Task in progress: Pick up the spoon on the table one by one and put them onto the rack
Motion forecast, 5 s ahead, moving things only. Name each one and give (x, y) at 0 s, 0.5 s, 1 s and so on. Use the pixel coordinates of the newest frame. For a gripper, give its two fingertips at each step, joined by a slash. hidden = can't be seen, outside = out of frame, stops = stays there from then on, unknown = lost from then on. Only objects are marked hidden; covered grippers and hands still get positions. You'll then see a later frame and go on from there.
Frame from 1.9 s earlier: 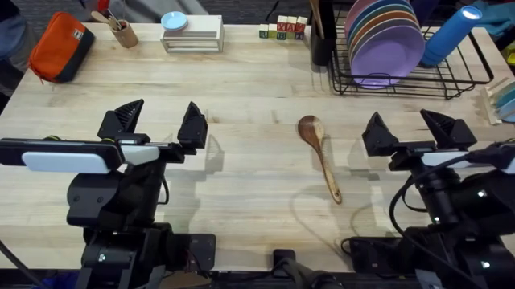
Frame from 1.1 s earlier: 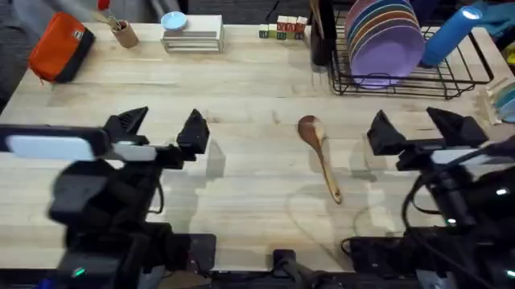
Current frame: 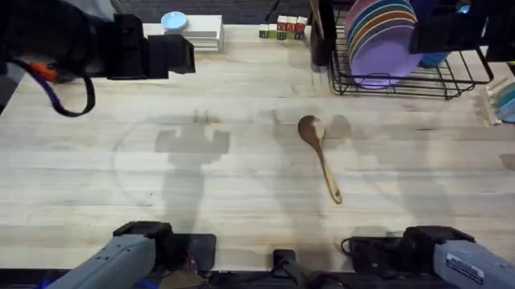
right gripper: (412, 34)/(459, 31) (397, 37)/(443, 34) (379, 62)/(424, 58) (361, 88)/(406, 82) (328, 119)/(369, 113) (312, 137)/(347, 133) (304, 145)/(337, 143) (303, 147)/(334, 146) (303, 148)/(333, 147) (303, 149)/(332, 149) (312, 149)/(325, 149)

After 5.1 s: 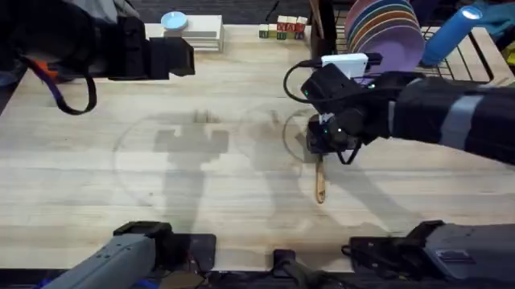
wooden spoon: (319, 150) (305, 111) (307, 43) hidden hidden hidden hidden (327, 6) (326, 12) (326, 18) (326, 19)
left gripper: (150, 50)/(194, 48) (150, 50)/(194, 48) (150, 50)/(194, 48) (150, 50)/(194, 48) (150, 50)/(194, 48) (150, 50)/(194, 48) (150, 50)/(194, 48) (150, 50)/(194, 48) (154, 54)/(197, 52) (159, 59)/(200, 58) (159, 59)/(200, 58)
right gripper: (314, 149)/(323, 149) (299, 111)/(309, 111) (302, 42)/(312, 42) outside outside outside outside (325, 4)/(332, 8) (325, 7)/(332, 11) (324, 11)/(332, 15) (319, 8)/(340, 18)

